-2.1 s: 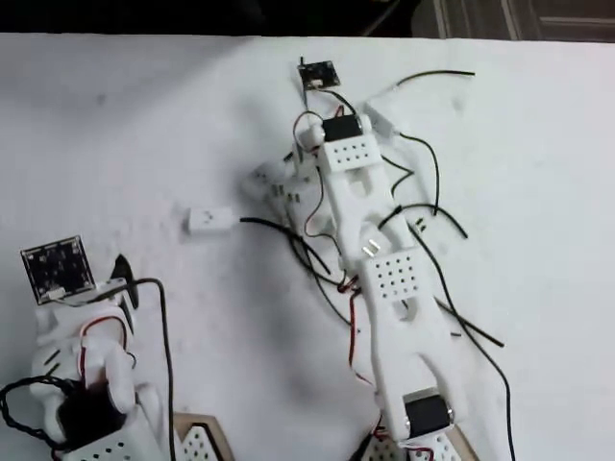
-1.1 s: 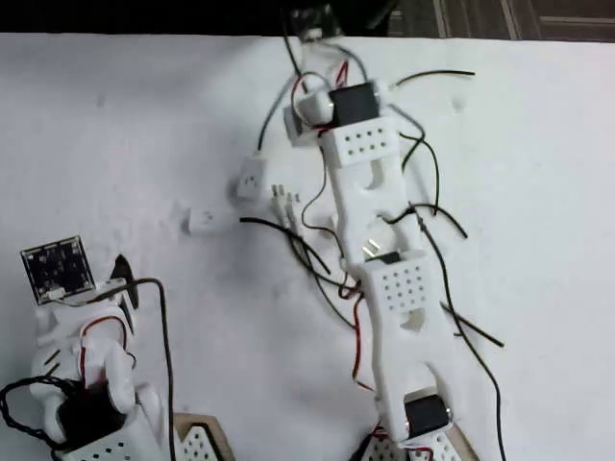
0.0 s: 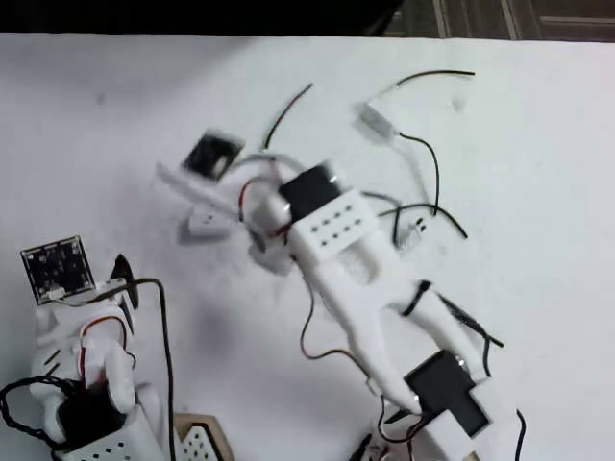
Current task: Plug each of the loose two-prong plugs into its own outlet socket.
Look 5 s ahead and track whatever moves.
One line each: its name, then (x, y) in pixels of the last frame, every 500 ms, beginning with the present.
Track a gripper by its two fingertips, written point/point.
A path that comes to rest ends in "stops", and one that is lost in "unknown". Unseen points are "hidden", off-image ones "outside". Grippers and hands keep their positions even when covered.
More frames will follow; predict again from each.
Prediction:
white socket with thick straight cord: (267, 248) (265, 289) (260, 290) (258, 286) (258, 286) (258, 286) (258, 286) (258, 286) (258, 286) (251, 284) (244, 285)
left gripper: (115, 257)/(121, 255) (115, 257)/(121, 255) (115, 257)/(121, 255) (121, 254)/(132, 252) (144, 249)/(162, 254) (191, 261)/(206, 285) (233, 278)/(238, 317) (251, 267)/(255, 304) (261, 268)/(266, 302) (245, 269)/(267, 294) (238, 265)/(266, 287)
right gripper: (258, 261)/(276, 239) (261, 303)/(263, 277) (259, 305)/(258, 277) (284, 275)/(292, 251) (333, 245)/(351, 229) (374, 240)/(394, 229) (387, 240)/(406, 230) stops

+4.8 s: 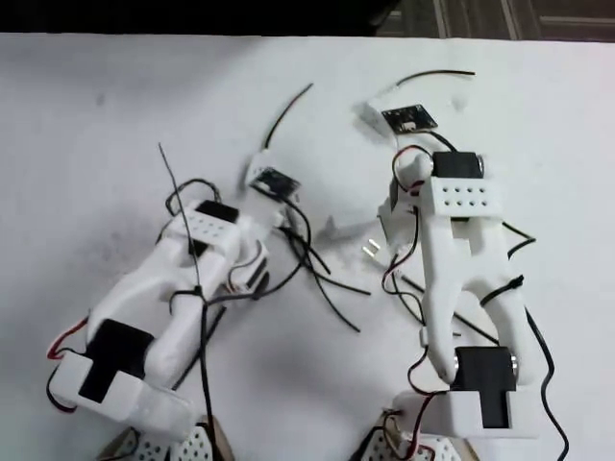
white socket with thick curved cord: hidden (213, 220) (213, 220) (213, 220) (213, 220) (214, 220) (216, 219) (224, 221) (229, 222) stops
left gripper: (237, 268)/(263, 289) (238, 259)/(271, 283) (212, 244)/(248, 262) (184, 234)/(223, 239) (180, 232)/(204, 233) (176, 230)/(189, 228) stops
right gripper: (388, 240)/(407, 230) (388, 240)/(407, 230) (377, 243)/(396, 232) (355, 244)/(374, 230) (310, 242)/(329, 226) (275, 240)/(294, 222) (282, 237)/(301, 220) (286, 243)/(304, 228) (294, 247)/(310, 234) (303, 248)/(318, 236) (287, 239)/(311, 221)

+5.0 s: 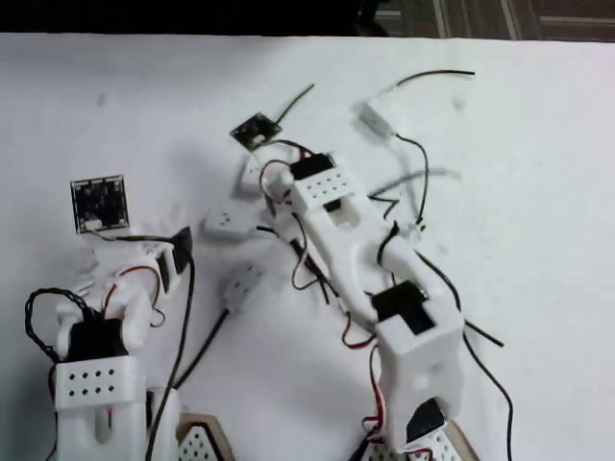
right gripper: (287, 239)/(311, 221) (293, 249)/(303, 241) (308, 259)/(314, 250) (322, 269)/(326, 259) (327, 268)/(331, 258) (332, 255)/(341, 248) (388, 264)/(397, 258) (455, 287)/(466, 280) (450, 294)/(467, 296) (452, 294)/(465, 287) (453, 292)/(463, 283)

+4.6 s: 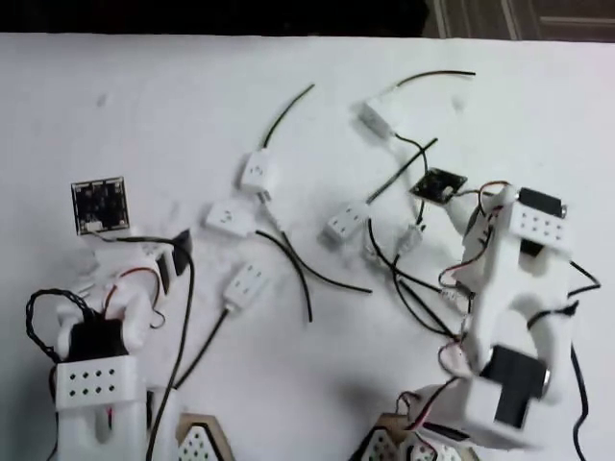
white multi-outlet socket with cord: (348, 220) (348, 220) (348, 220) (343, 215) (335, 207) stops
white two-prong plug with cord: (456, 298) (456, 293) (456, 289) (439, 272) hidden hidden (440, 268) (440, 268) (439, 276) (445, 275) hidden
right gripper: (454, 293)/(465, 284) (453, 292)/(463, 282) (452, 291)/(460, 280) (429, 271)/(438, 260) (413, 250)/(423, 241) (384, 267)/(393, 258) (434, 274)/(443, 262) (436, 274)/(444, 260) (435, 282)/(444, 267) (436, 278)/(444, 267) (408, 275)/(418, 266)

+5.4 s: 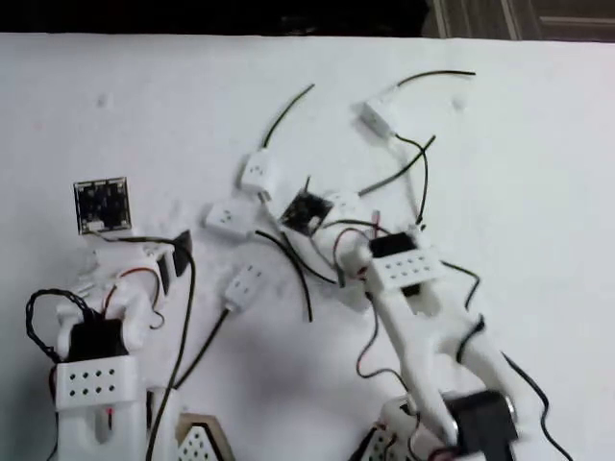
left gripper: (177, 232)/(189, 230) (177, 232)/(189, 230) (177, 232)/(189, 230) (177, 232)/(189, 230) (177, 232)/(189, 230) (174, 231)/(184, 227) (166, 225)/(183, 223) (192, 238)/(207, 241) (226, 255)/(237, 264) (237, 260)/(247, 270) (234, 258)/(243, 265)
right gripper: (347, 295)/(357, 286) (346, 302)/(358, 291) (348, 307)/(361, 297) (348, 304)/(359, 295) (333, 283)/(344, 275) (276, 300)/(285, 289) (253, 296)/(262, 286) (245, 294)/(255, 284) (242, 293)/(252, 283) stops

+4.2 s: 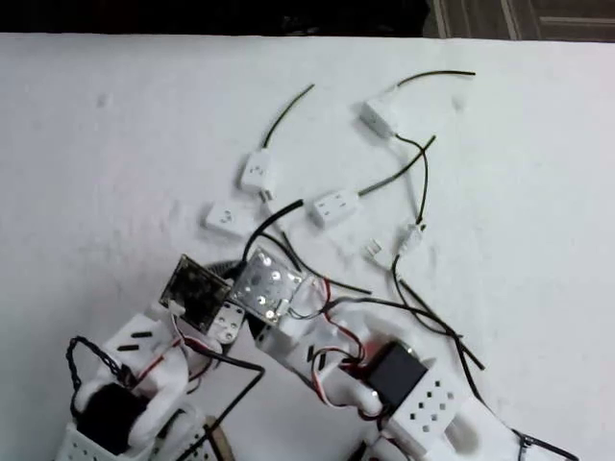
left gripper: (239, 262)/(249, 274) (236, 259)/(245, 268) (233, 256)/(241, 263) (230, 254)/(237, 257) (189, 241)/(196, 241) (175, 225)/(182, 225) (114, 226)/(121, 224) (115, 223)/(122, 221) (115, 223)/(122, 221) (116, 223)/(123, 221) (119, 225)/(127, 224)
right gripper: (241, 292)/(251, 282) (243, 290)/(253, 281) (244, 289)/(255, 279) (246, 287)/(257, 278) (245, 286)/(256, 277) (237, 286)/(248, 277) (237, 274)/(248, 267) (235, 277)/(245, 269) (237, 280)/(248, 272) (244, 288)/(255, 278) (246, 288)/(257, 278)

